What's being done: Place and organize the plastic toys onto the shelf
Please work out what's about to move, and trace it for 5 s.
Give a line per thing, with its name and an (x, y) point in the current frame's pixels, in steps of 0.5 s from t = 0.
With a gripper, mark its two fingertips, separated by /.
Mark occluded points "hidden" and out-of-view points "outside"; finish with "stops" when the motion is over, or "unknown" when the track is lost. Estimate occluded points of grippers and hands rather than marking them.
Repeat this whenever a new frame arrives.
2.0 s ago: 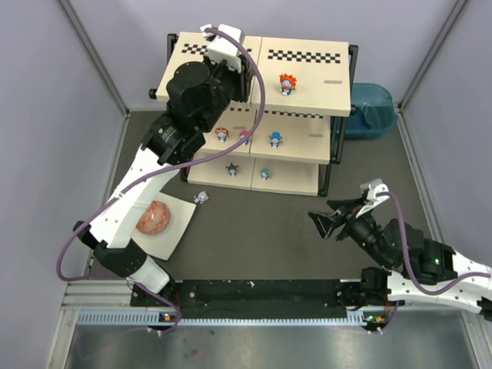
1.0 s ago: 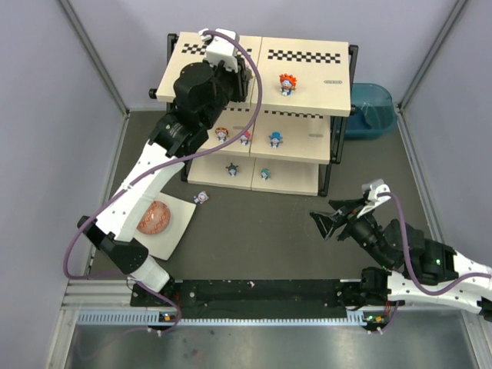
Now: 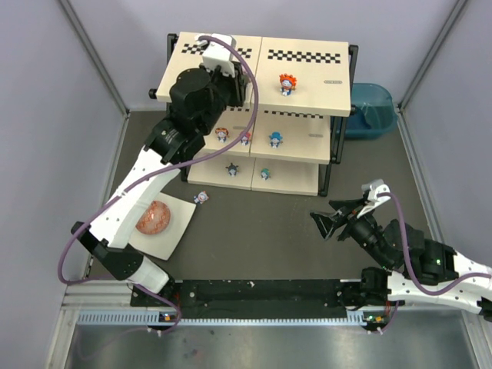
robot's left gripper: (236, 73)/(246, 75) (239, 75)/(248, 77) (239, 75)/(248, 77) (237, 75)/(250, 78) (234, 72)/(252, 75) (219, 74)/(239, 77) (168, 146)/(194, 145) (193, 194)/(217, 194) (194, 191)/(216, 192) (198, 194)/(216, 194) (196, 198)/(214, 196)

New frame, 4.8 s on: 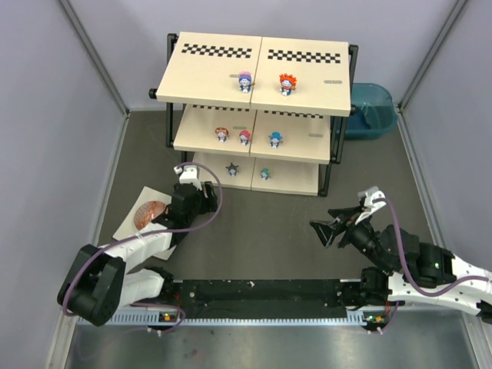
robot's left gripper: (197, 197)/(215, 196) (196, 194)/(214, 192) (198, 193)/(214, 191) (201, 194)/(215, 193) (206, 199)/(219, 197) (222, 210)/(233, 211) (242, 234)/(253, 236) (237, 235)/(251, 237) (237, 225)/(250, 233) (239, 223)/(252, 234) (239, 224)/(253, 236)

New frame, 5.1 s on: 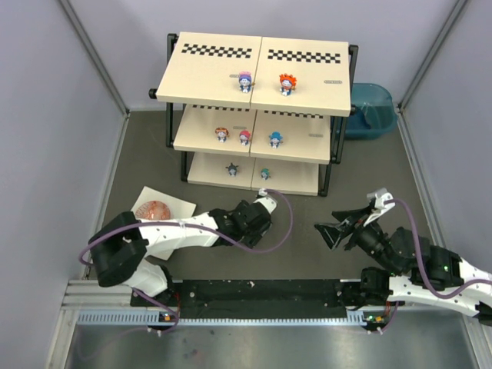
white-hatted figurine: hidden hidden hidden hidden hidden hidden (240, 193) (229, 133) (216, 74) (208, 74) (210, 77)
robot's left gripper: (238, 224)/(253, 236) (239, 226)/(251, 236) (240, 227)/(251, 237) (242, 227)/(252, 235) (244, 228)/(250, 234) (244, 225)/(250, 230) (241, 191)/(247, 197) (209, 99)/(218, 104) (212, 67)/(220, 71) (202, 65)/(209, 68) (206, 69)/(213, 72)

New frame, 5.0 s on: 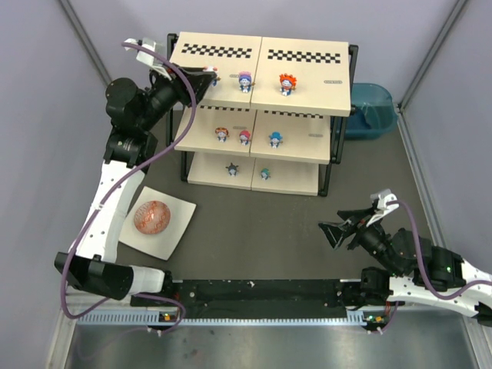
robot's left gripper: (206, 69)/(212, 72) (203, 72)/(210, 74) (200, 71)/(207, 73) (200, 72)/(208, 73) (201, 72)/(208, 74) (202, 72)/(209, 74) (201, 72)/(209, 74) (198, 71)/(210, 74) (192, 68)/(207, 72) (167, 85)/(193, 92) (154, 145)/(182, 148)

